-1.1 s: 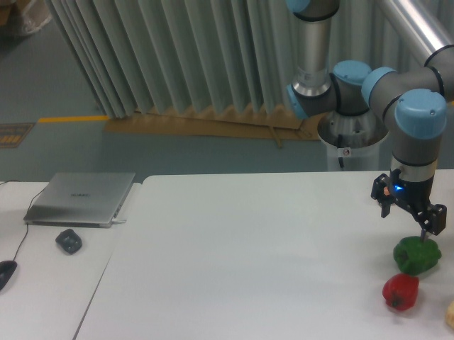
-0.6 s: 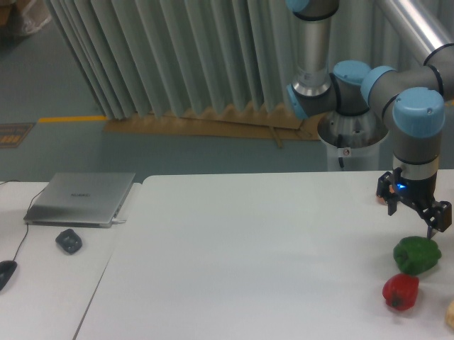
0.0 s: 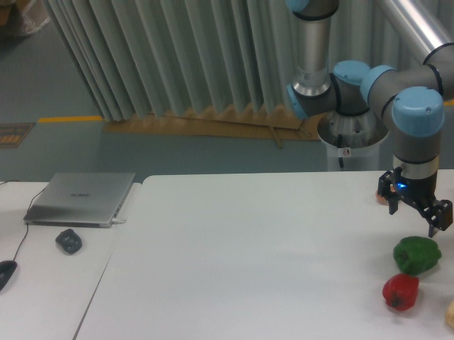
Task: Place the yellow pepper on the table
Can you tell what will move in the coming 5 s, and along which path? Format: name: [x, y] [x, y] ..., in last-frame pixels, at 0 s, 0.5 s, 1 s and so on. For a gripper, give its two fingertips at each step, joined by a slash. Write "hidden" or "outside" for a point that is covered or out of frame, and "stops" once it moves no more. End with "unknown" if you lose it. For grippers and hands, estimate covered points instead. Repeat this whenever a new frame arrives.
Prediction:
gripper: [442, 228]/[404, 209] [443, 228]/[405, 209] [444, 226]/[405, 208] outside/[430, 202] outside outside outside outside outside outside outside

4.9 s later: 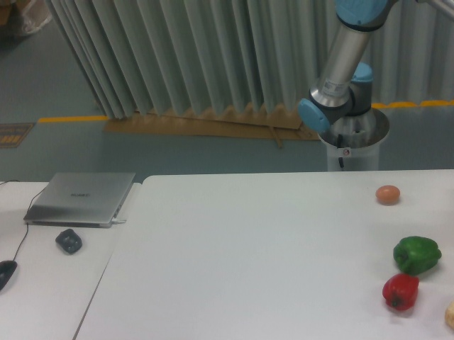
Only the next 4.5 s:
yellow bell pepper: hidden hidden hidden [419, 218] [374, 235] [367, 250] [362, 260] [360, 263] stops
gripper: outside outside outside [433, 220]/[411, 209] [387, 241]/[367, 231] [381, 253]/[360, 245] [389, 260]/[368, 252] [391, 263]/[358, 250] [393, 262]/[356, 248] [413, 224]/[375, 209]

